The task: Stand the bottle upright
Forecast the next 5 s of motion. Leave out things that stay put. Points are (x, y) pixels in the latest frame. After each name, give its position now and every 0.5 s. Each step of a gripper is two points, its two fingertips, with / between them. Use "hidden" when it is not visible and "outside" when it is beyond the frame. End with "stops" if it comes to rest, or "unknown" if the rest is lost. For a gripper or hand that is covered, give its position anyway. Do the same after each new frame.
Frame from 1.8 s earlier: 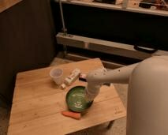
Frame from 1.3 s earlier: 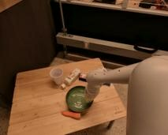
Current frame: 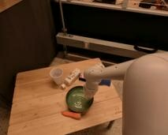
robot's right gripper: (86, 98)/(88, 97) (88, 85)/(90, 85) (91, 77)/(94, 77) (91, 77)/(93, 77) (86, 77)/(99, 78) (81, 75)/(101, 78) (75, 71)/(94, 78) (75, 71)/(94, 78) (72, 71)/(90, 80) stops

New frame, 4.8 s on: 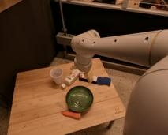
robot's right gripper: (73, 71)/(90, 81) (73, 69)/(89, 80) (71, 67)/(86, 78) (65, 65)/(81, 76) (69, 68)/(84, 74) (68, 69)/(84, 74) (67, 72)/(81, 70) (67, 78)/(77, 66) (68, 78)/(76, 65) (67, 85)/(68, 65) (70, 88)/(66, 70)

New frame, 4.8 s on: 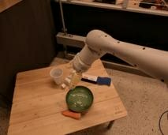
robot's right gripper: (69, 87)/(66, 69) (70, 88)/(65, 69) (70, 89)/(57, 71) (70, 89)/(54, 72) (71, 81)/(54, 69) (74, 81)/(59, 71) (74, 82)/(60, 72) (77, 85)/(63, 75) (77, 86)/(63, 77) (71, 86)/(61, 79) (68, 87)/(58, 81)

